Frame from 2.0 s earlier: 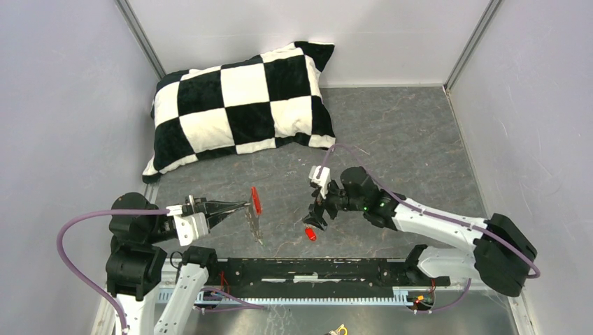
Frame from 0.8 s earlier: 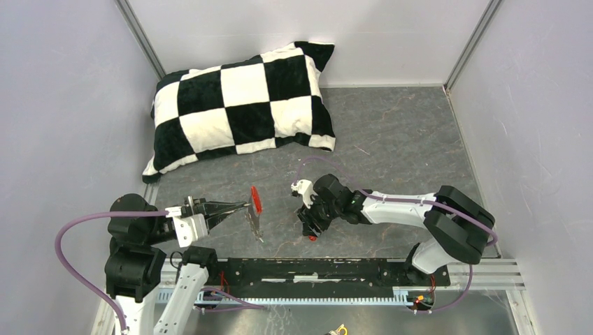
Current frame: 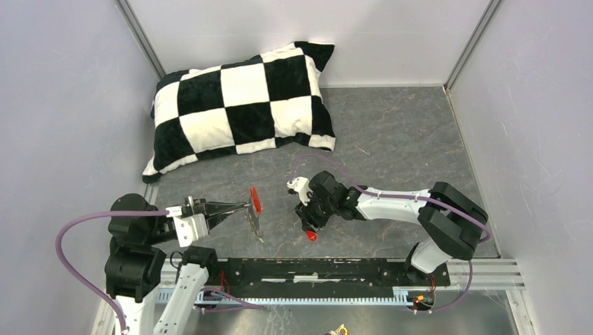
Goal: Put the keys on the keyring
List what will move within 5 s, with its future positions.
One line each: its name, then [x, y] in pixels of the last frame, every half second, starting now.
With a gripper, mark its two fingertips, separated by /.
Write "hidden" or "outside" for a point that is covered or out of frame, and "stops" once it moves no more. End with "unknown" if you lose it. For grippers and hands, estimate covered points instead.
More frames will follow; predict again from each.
key with red tag: [309, 232] [309, 232] [307, 230] [306, 229] [307, 229] [301, 230] [295, 228] [287, 217] [280, 220] [275, 222] [273, 222]
metal keyring with red handle: [255, 210] [255, 210] [254, 210] [253, 210] [253, 211] [256, 215] [260, 220] [264, 221] [265, 221] [264, 221] [261, 216]
robot's left gripper: [247, 204]/[247, 204] [247, 204]/[247, 204] [246, 203]/[246, 203] [246, 204]/[246, 204] [246, 204]/[246, 204] [250, 210]/[250, 210] [254, 213]/[254, 213] [256, 217]/[256, 217] [257, 217]/[257, 217] [254, 216]/[254, 216] [254, 208]/[254, 208]
robot's right gripper: [303, 228]/[308, 220] [303, 229]/[308, 220] [303, 226]/[307, 219] [305, 221]/[305, 221] [307, 222]/[307, 222] [299, 222]/[299, 222] [289, 219]/[289, 219] [282, 209]/[282, 209] [272, 214]/[272, 214] [269, 218]/[269, 218] [268, 219]/[268, 219]

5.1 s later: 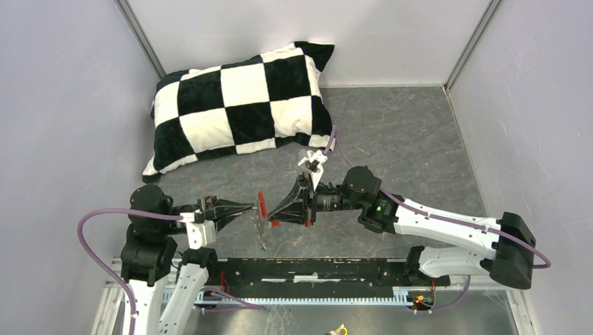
key with red tag: [273, 222] [267, 216] [266, 213] [266, 210] [264, 208] [266, 209] [265, 209] [264, 210] [264, 209] [261, 204] [259, 198]
metal keyring with red handle: [260, 215] [260, 207] [259, 206] [259, 207] [259, 207] [259, 203] [259, 206] [258, 207] [259, 202] [257, 198] [257, 195]
key with green tag: [263, 244] [266, 234] [265, 235] [263, 239] [263, 237] [265, 229] [264, 237] [264, 240] [264, 230] [262, 225] [258, 223]
robot's left gripper: [254, 206]/[254, 206] [254, 200]/[254, 200] [254, 200]/[254, 200] [254, 201]/[254, 201] [254, 201]/[254, 201] [254, 201]/[254, 201] [254, 201]/[254, 201] [254, 201]/[254, 201] [254, 200]/[254, 200] [251, 197]/[251, 197] [251, 190]/[251, 190]
robot's right gripper: [267, 216]/[267, 216] [261, 208]/[261, 208] [261, 202]/[261, 202] [262, 200]/[262, 200] [260, 199]/[260, 199] [260, 198]/[260, 198] [260, 198]/[260, 198] [260, 199]/[260, 199] [259, 200]/[259, 200] [255, 197]/[255, 197] [253, 189]/[253, 189]

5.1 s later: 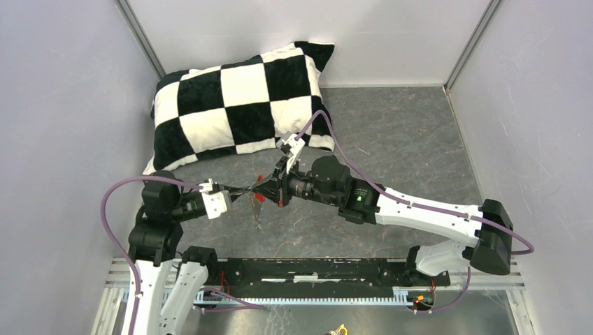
key with red tag: [258, 196] [254, 195] [251, 195] [249, 197] [252, 195] [258, 190] [258, 187] [258, 183] [258, 177] [263, 182] [258, 185]
key with green tag: [258, 223] [259, 213] [259, 215] [256, 220] [258, 216] [264, 206] [269, 208] [268, 204] [270, 197] [267, 215] [262, 208]
robot's left gripper: [251, 189]/[251, 189] [249, 187]/[249, 187] [248, 188]/[248, 188] [246, 189]/[246, 189] [246, 187]/[248, 191] [245, 186]/[250, 199] [242, 185]/[247, 195] [242, 184]/[250, 202] [244, 181]/[251, 197] [236, 170]/[244, 181] [246, 187]/[249, 194]
robot's right gripper: [252, 188]/[252, 188] [247, 186]/[247, 186] [245, 187]/[245, 187] [243, 188]/[243, 188] [244, 184]/[244, 184] [251, 183]/[251, 183] [251, 179]/[251, 179] [252, 169]/[252, 169] [252, 164]/[252, 164] [257, 170]/[257, 170] [252, 177]/[252, 177]

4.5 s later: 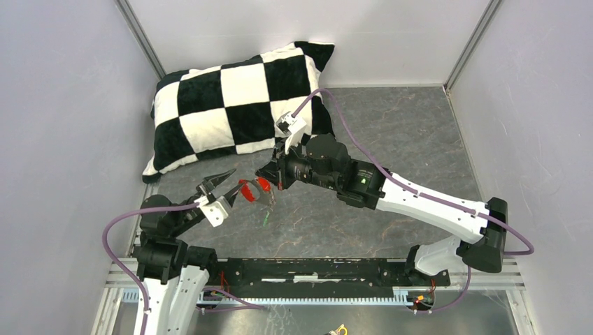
key with red tag: [263, 182] [258, 185] [255, 188] [257, 192] [263, 199] [265, 212] stops
metal keyring with red handle: [255, 191] [252, 202] [251, 204] [251, 207] [258, 218] [267, 229] [265, 231] [261, 237] [262, 232] [258, 231] [257, 233]
key with green tag: [267, 217] [262, 207] [260, 211] [263, 217] [264, 233] [268, 232] [269, 227] [263, 241] [257, 233] [266, 236] [274, 240]
robot's left gripper: [237, 170]/[244, 181] [246, 187]/[249, 194] [246, 188]/[249, 194] [243, 187]/[247, 193] [247, 204]/[249, 213] [251, 209]/[252, 217] [252, 211]/[252, 219] [252, 210]/[253, 221] [252, 212]/[252, 216] [252, 214]/[252, 214] [252, 207]/[252, 207]
robot's right gripper: [257, 170]/[257, 170] [252, 177]/[252, 177] [248, 177]/[248, 177] [247, 186]/[247, 186] [255, 196]/[255, 196] [257, 207]/[257, 207] [255, 209]/[255, 209] [250, 210]/[250, 210] [250, 211]/[250, 211] [250, 211]/[250, 211] [256, 207]/[256, 207]

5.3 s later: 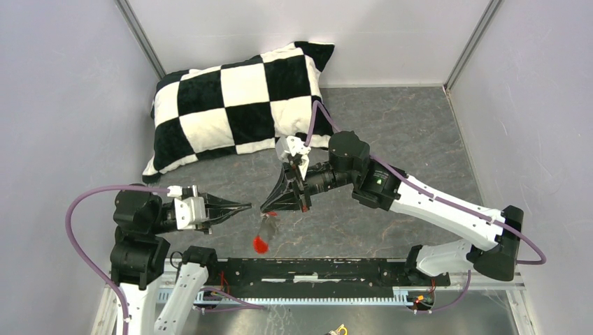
key with green tag: [271, 232] [275, 240] [273, 231] [259, 233] [263, 223] [272, 245] [271, 230] [264, 223] [290, 243] [278, 235] [276, 227]
robot's left gripper: [251, 204]/[251, 204] [251, 206]/[252, 214] [252, 203]/[254, 228] [254, 206]/[255, 222] [255, 213]/[255, 217] [255, 217]/[255, 217] [255, 214]/[255, 214] [254, 204]/[254, 204] [253, 199]/[253, 199] [255, 200]/[257, 224] [258, 207]/[258, 222]

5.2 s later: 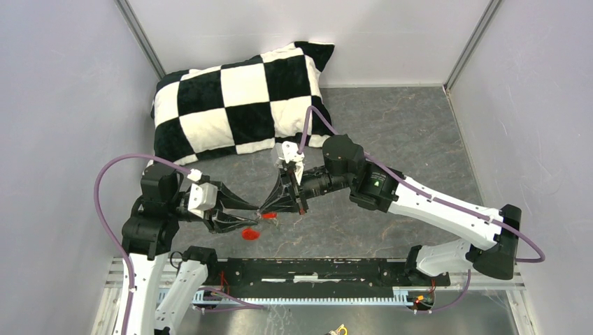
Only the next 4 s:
metal keyring with red handle: [258, 228] [263, 235] [265, 232] [261, 226] [257, 220] [266, 219] [262, 223] [260, 224] [266, 223]
key with green tag: [276, 224] [273, 235] [261, 228] [262, 226] [268, 224] [261, 222] [265, 230] [264, 227] [262, 224]
robot's left gripper: [258, 209]/[258, 221] [258, 215]/[258, 215] [258, 213]/[258, 213] [258, 208]/[258, 208] stops
robot's right gripper: [260, 210]/[260, 210] [259, 212]/[259, 212] [262, 210]/[262, 210] [269, 210]/[269, 210] [273, 226]/[271, 213] [271, 199]/[271, 185] [265, 205]/[264, 194] [259, 202]/[259, 202] [259, 203]/[259, 203]

